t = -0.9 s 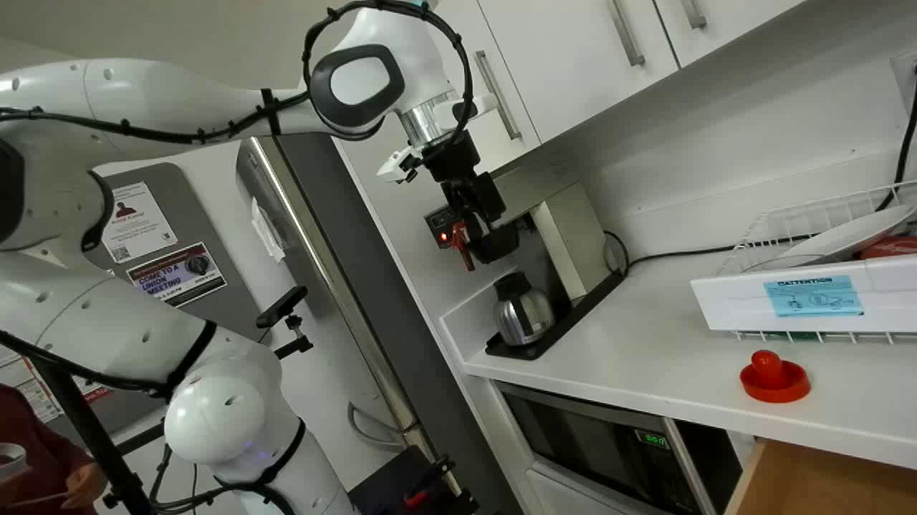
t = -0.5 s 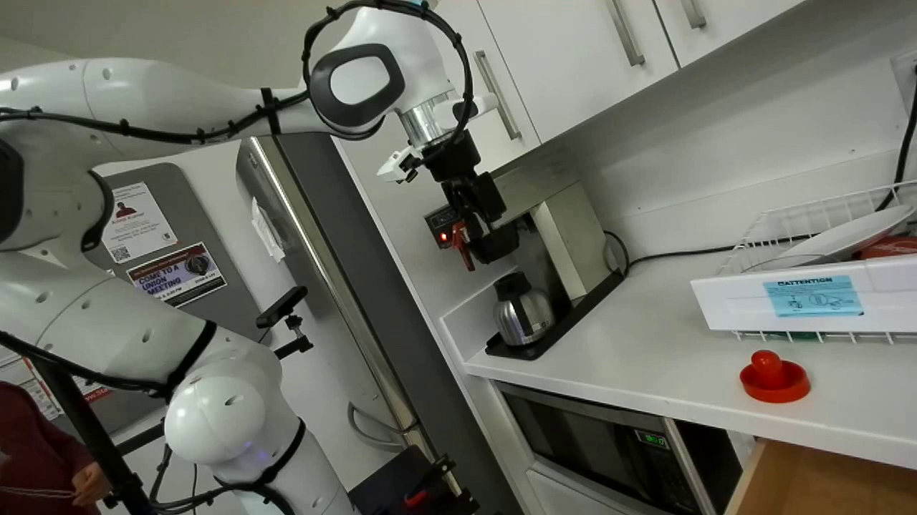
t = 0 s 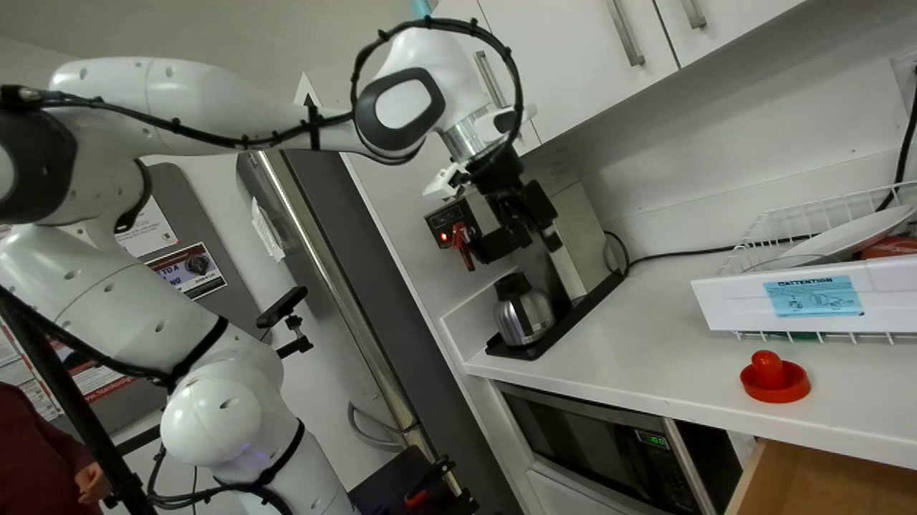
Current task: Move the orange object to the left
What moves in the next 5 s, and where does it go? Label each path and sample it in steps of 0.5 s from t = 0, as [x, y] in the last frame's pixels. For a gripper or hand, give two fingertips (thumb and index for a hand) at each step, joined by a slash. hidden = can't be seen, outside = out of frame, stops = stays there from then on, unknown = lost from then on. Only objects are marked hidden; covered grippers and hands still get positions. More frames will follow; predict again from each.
orange air hockey pusher: [774, 378] [774, 378] [774, 378] [774, 378] [775, 378] [778, 379] [767, 376] [748, 371] [706, 357] [640, 331] [601, 320]
gripper: [556, 247]/[529, 245] [678, 309]/[638, 301] [703, 315]/[662, 307] [728, 330]/[682, 322] [766, 355]/[715, 345] [807, 367]/[754, 354] [807, 372]/[782, 366] [791, 375]/[767, 369] [715, 348]/[692, 348] [634, 314]/[616, 318] [605, 307]/[589, 314]

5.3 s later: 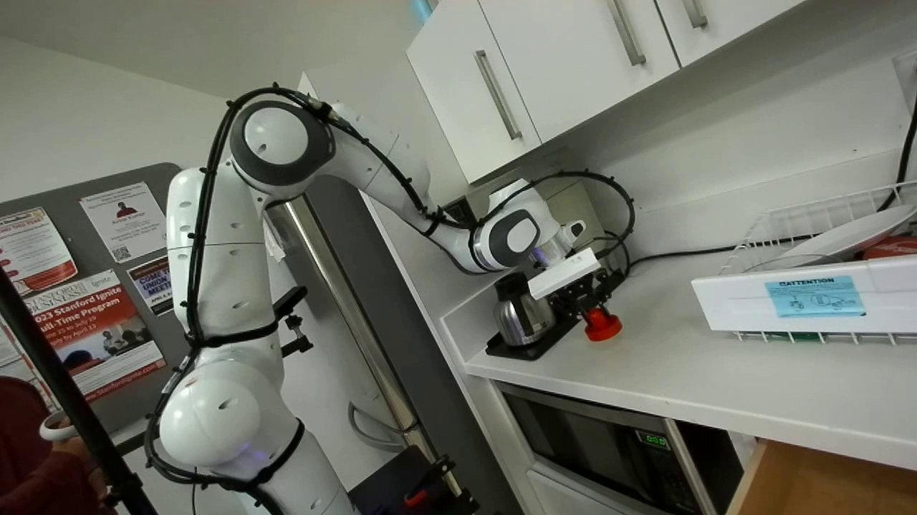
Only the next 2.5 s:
orange air hockey pusher: [602, 325] [610, 338] [619, 339] stops
human hand on the left: [67, 431]/[90, 441] [75, 436]/[98, 446] [77, 432]/[102, 438] [42, 409]/[65, 413] [16, 388]/[33, 378] outside
gripper: [607, 315]/[592, 322] [613, 327]/[599, 335] [624, 328]/[608, 336] [634, 316]/[599, 333] [624, 284]/[584, 301] [605, 257]/[563, 274]

